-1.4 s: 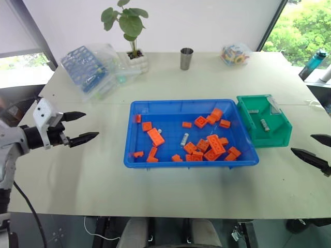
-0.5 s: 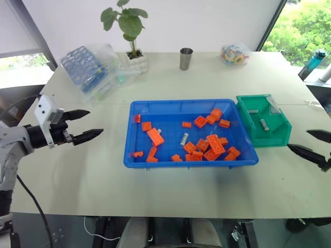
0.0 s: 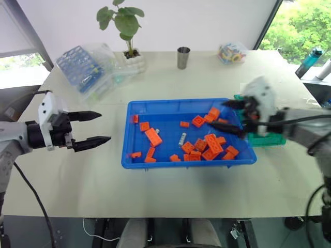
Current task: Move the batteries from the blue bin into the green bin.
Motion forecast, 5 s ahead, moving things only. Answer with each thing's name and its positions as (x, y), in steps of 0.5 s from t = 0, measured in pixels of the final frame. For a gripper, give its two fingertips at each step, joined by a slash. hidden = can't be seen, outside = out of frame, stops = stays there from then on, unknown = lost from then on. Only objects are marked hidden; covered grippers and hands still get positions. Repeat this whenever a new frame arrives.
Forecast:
long orange brick: (153, 137) (153, 136) (153, 136) (153, 135) (173, 113) (177, 117) (176, 118) (172, 117) (173, 117) (177, 117) (177, 117)
grey battery: (154, 134) hidden hidden hidden (154, 134) (153, 135) (153, 134) (149, 135) (149, 137) (199, 108) (247, 119)
small orange brick: (151, 152) (150, 152) (149, 151) (147, 151) (147, 151) (147, 151) (147, 151) (144, 152) (145, 152) (149, 151) (148, 151)
left gripper: (102, 115)/(111, 138) (106, 115)/(115, 139) (111, 116)/(118, 139) (115, 116)/(121, 140) (115, 115)/(122, 138) (116, 113)/(123, 137) (119, 117)/(125, 141) (118, 117)/(125, 142) (119, 118)/(126, 143) (127, 117)/(134, 142) (134, 115)/(140, 140)
right gripper: (221, 104)/(208, 123) (198, 114)/(188, 130) (175, 124)/(168, 137) (157, 132)/(153, 142) (178, 110)/(172, 121) (174, 111)/(167, 127) (150, 115)/(151, 136) (150, 126)/(152, 145) (150, 133)/(150, 141) (200, 106)/(198, 111) (259, 103)/(248, 111)

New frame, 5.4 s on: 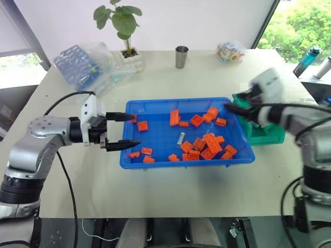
grey battery: (180, 138) (182, 138) (180, 136) (211, 122) (257, 118) hidden (254, 131) (254, 131) hidden (253, 131) (255, 131)
long orange brick: (212, 143) hidden hidden hidden (213, 143) (214, 143) (214, 143) (213, 140) (184, 133) (159, 132) (155, 134)
right gripper: (236, 95)/(223, 105) (186, 126)/(175, 139) (182, 129)/(175, 137) (212, 120)/(207, 124) (264, 99)/(252, 107) (243, 113)/(224, 127) (222, 130)/(206, 145) (218, 135)/(207, 145) (190, 122)/(181, 133) (194, 112)/(191, 130) (208, 120)/(211, 140)

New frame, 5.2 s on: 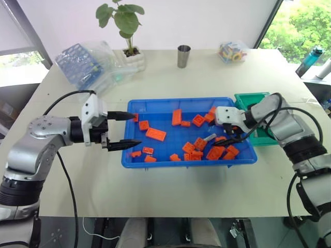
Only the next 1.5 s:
grey battery: (210, 137) (209, 139) (233, 98) (263, 133)
left gripper: (136, 116)/(142, 142) (137, 115)/(143, 141) (137, 116)/(143, 142) (143, 110)/(148, 135)
right gripper: (208, 125)/(212, 145) (207, 137)/(208, 143) (235, 95)/(232, 101) (276, 99)/(264, 111)

